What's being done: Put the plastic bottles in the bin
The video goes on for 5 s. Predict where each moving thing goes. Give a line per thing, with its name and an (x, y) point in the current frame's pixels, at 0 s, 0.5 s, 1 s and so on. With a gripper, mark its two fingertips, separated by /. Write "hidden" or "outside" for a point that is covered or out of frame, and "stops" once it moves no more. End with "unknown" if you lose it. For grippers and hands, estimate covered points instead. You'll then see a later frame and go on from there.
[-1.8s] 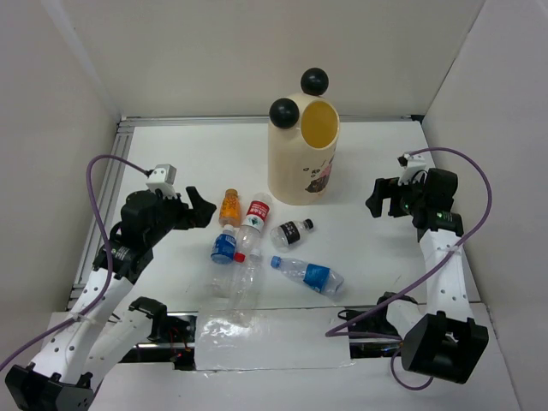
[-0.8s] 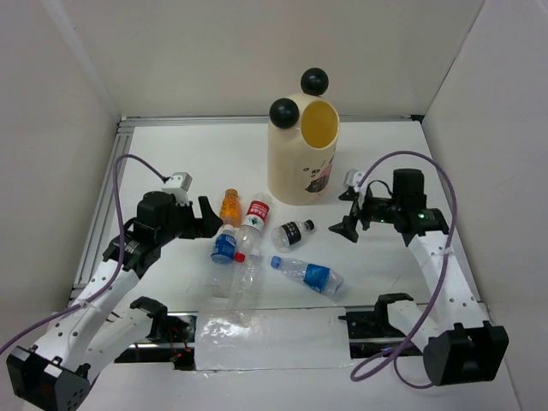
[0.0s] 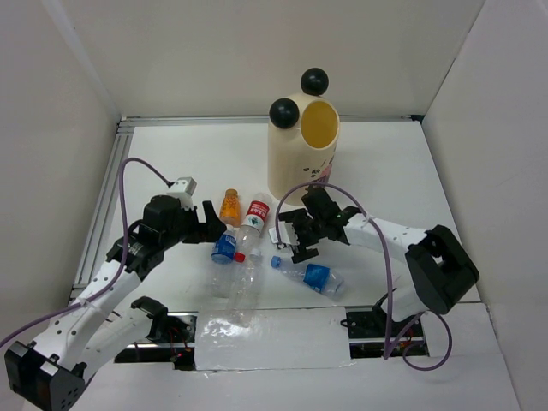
small clear bottle with black label: (291, 233) (289, 216) (302, 160) (341, 110) (326, 106) (319, 125) hidden hidden hidden hidden hidden
blue-label bottle with white cap: (222, 260) (222, 260) (222, 260) (222, 260) (222, 260) (222, 260) (222, 260) (222, 260) (223, 259) (222, 262) (272, 191)
clear unlabelled bottle: (246, 288) (246, 288) (246, 288) (246, 288) (246, 288) (246, 288) (247, 288) (251, 289) (255, 289) stops
robot's left gripper: (200, 226)/(225, 226) (204, 233)/(228, 232) (213, 251)/(237, 251) (214, 254)/(239, 255) (214, 254)/(240, 255) (212, 254)/(238, 254) (211, 252)/(239, 254) (208, 248)/(235, 248) (213, 246)/(234, 245) (213, 255)/(232, 256) (260, 203)/(279, 210)
robot's right gripper: (294, 253)/(286, 225) (290, 240)/(286, 230) (289, 166)/(294, 147) (332, 107)/(344, 99) (320, 101)/(328, 97) (311, 120)/(319, 115) (318, 124)/(330, 114) (345, 135)/(359, 119) (350, 159)/(365, 144) (352, 171)/(366, 155) (351, 206)/(363, 188)

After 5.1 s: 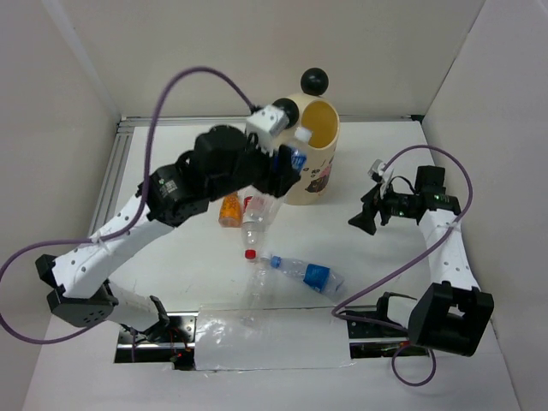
blue-label bottle with white cap: (284, 173) (338, 124) (341, 118) hidden (310, 159) stops
blue-label bottle with blue cap: (309, 275) (309, 275) (309, 275) (309, 275) (309, 275) (309, 275) (309, 285) (313, 281) (317, 231) (342, 158) (330, 121)
clear unlabelled bottle: (257, 289) (257, 289) (257, 289) (257, 289) (257, 289) (257, 289) (253, 291) (249, 292) (247, 291) stops
robot's left gripper: (281, 164)/(300, 175) (342, 105)/(357, 123) (345, 86)/(363, 102) (334, 92)/(358, 114) (326, 125)/(357, 151) (206, 238)/(236, 244) (192, 257)/(222, 257) (196, 259)/(226, 260) (215, 262)/(244, 269) (229, 264)/(256, 275) (231, 268)/(257, 279)
robot's right gripper: (349, 220)/(360, 200) (351, 227)/(351, 227) (350, 234)/(351, 232) (347, 247)/(354, 222) (316, 255)/(318, 232) (289, 258)/(295, 236) (286, 273)/(291, 248) (283, 278)/(284, 267) (285, 228)/(286, 220) (327, 129)/(329, 116) (302, 115)/(303, 102)

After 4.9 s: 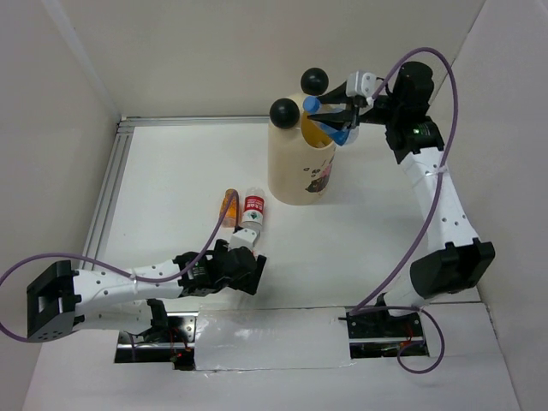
blue-label bottle with blue cap: (332, 122) (315, 112) (310, 121) (308, 126) (306, 138) (303, 160) (303, 160) (303, 160) hidden hidden hidden
clear unlabelled bottle: (244, 291) (244, 291) (241, 290) (239, 289) (239, 289) (241, 289) (244, 286) (261, 279) (320, 144) (332, 115) (319, 107)
robot's left gripper: (231, 268)/(257, 279) (232, 268)/(258, 279) (232, 269)/(259, 280) (235, 268)/(261, 279) (235, 268)/(261, 279) (238, 260)/(264, 273) (241, 267)/(261, 278) (272, 258)/(289, 274) (323, 108)/(347, 125) (337, 80)/(360, 95) (314, 78)/(343, 94)
robot's right gripper: (306, 115)/(308, 102) (290, 107)/(291, 94) (287, 115)/(289, 103) (288, 114)/(292, 103) (285, 128)/(298, 98) (309, 103)/(325, 69) (343, 162)/(359, 139) (354, 188)/(361, 178) (357, 219)/(357, 219) (358, 219)/(358, 219) (349, 230)/(361, 211)

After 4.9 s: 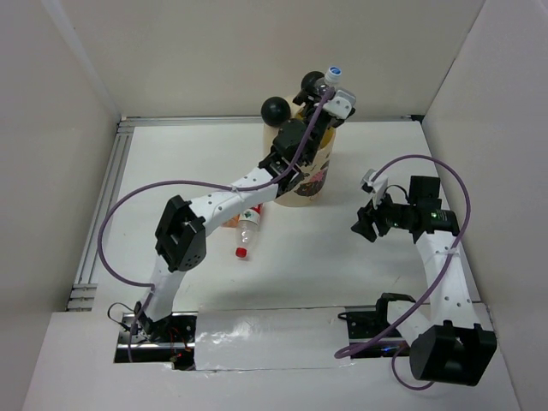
clear unlabelled bottle: (319, 107) hidden (308, 154) (308, 154) (308, 154) (308, 154) (308, 155) hidden hidden hidden (308, 155)
red-label bottle with red cap: (248, 221) (248, 221) (248, 221) (248, 220) (245, 218) (245, 223) (248, 200) (296, 136) (321, 112) (313, 139) (305, 160)
robot's left gripper: (315, 78)/(341, 92) (333, 104)/(364, 126) (176, 199)/(208, 195) (164, 245)/(192, 235) (164, 249)/(192, 240) (165, 251)/(192, 242) (184, 244)/(213, 237) (195, 239)/(225, 234) (199, 221)/(230, 219) (202, 196)/(231, 198) (215, 191)/(239, 197)
robot's right gripper: (352, 227)/(362, 213) (323, 245)/(327, 219) (285, 257)/(273, 234) (263, 237)/(247, 221) (249, 233)/(233, 220) (247, 238)/(234, 231) (231, 226)/(224, 206) (292, 131)/(302, 112) (314, 105)/(328, 91) (311, 117)/(331, 101) (342, 116)/(366, 99)

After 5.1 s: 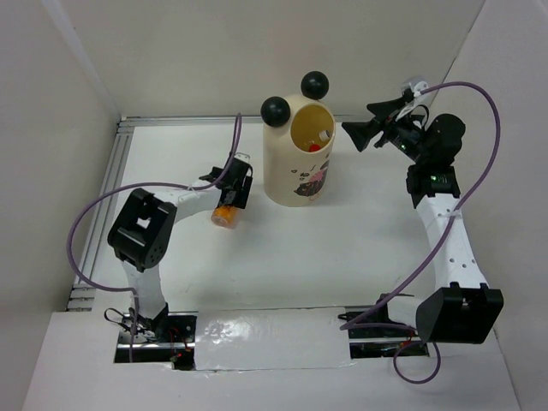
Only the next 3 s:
small orange bottle: (227, 209) (251, 180) (306, 149) hidden hidden hidden hidden
robot's left gripper: (216, 195)/(238, 201) (222, 182)/(239, 186) (318, 122)/(334, 137) (329, 112)/(346, 124) (313, 109)/(335, 124) (326, 112)/(357, 132) unknown
robot's right gripper: (344, 121)/(367, 105) (345, 137)/(360, 126) (346, 181)/(347, 180) (351, 193)/(352, 192) (350, 201)/(353, 198) (344, 213)/(360, 194) unknown

